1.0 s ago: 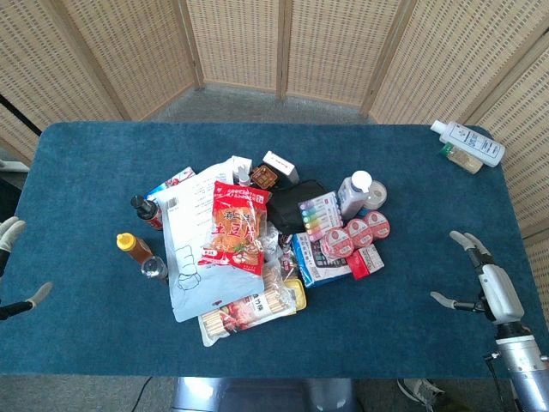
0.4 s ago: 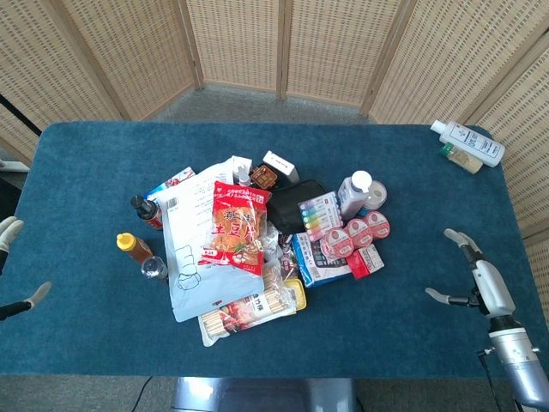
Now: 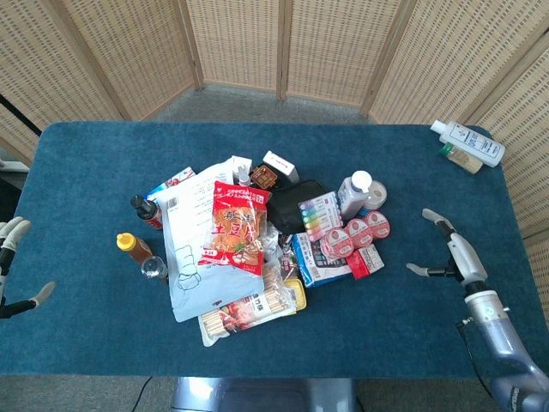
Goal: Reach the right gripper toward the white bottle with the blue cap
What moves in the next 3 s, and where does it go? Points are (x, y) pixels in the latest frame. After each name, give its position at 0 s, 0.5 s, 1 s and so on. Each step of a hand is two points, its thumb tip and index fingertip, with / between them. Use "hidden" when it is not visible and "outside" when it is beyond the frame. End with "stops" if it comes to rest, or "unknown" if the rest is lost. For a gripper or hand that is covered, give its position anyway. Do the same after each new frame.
white bottle with blue label: (353, 195) (353, 195) (353, 195) (353, 195) (356, 195) (366, 188) (375, 179)
pack of rainbow batteries: (321, 215) (321, 215) (321, 215) (321, 215) (321, 215) (327, 210) (336, 203)
right robot hand: (407, 265)/(424, 213) (382, 221)/(399, 176) (359, 211)/(375, 166) (345, 208)/(361, 164) (345, 203)/(358, 172) (356, 197)/(365, 168) (365, 191)/(374, 159)

